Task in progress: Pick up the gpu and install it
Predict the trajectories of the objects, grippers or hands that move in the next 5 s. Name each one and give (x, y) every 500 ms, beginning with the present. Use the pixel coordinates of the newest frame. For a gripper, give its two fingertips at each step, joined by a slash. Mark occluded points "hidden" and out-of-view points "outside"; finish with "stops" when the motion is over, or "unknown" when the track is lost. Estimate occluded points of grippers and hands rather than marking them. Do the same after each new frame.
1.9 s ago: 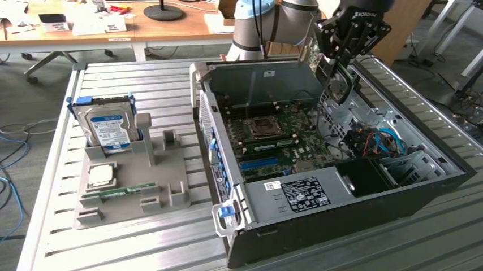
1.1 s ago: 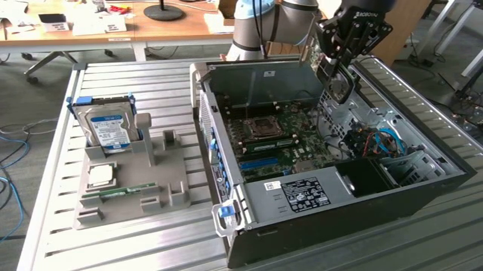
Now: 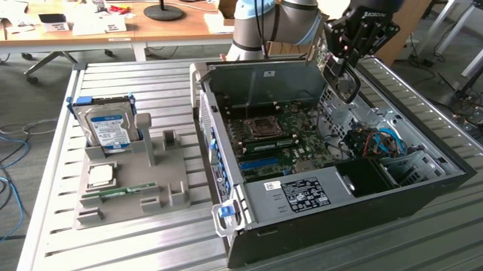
graphics card: (336, 67) (339, 67) (341, 66) (342, 66) (344, 66) (346, 66) stops
gripper: (344, 72)/(336, 73) (347, 72)/(340, 73) (350, 72)/(343, 72) (352, 72)/(344, 72) (353, 71)/(345, 72) (355, 71)/(347, 72) stops

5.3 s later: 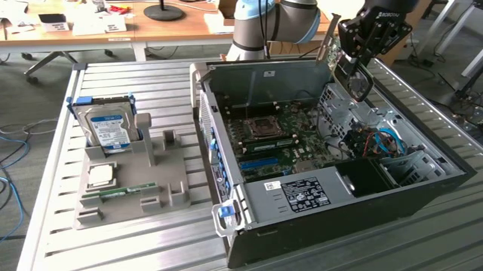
graphics card: (348, 66) (347, 66) (347, 66) (346, 66) (345, 66) (344, 66) (343, 67) (342, 67) (340, 68) stops

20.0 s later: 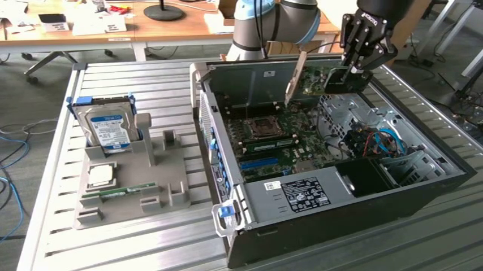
graphics card: (331, 80) (330, 81) (329, 82) (328, 83) (327, 84) (326, 85) (325, 87) (324, 88) (323, 90) stops
gripper: (343, 75)/(347, 80) (341, 76)/(345, 82) (339, 78)/(343, 84) (338, 79)/(342, 85) (338, 79)/(342, 85) (338, 80)/(342, 85) (338, 81)/(341, 87) (337, 84)/(340, 89) stops

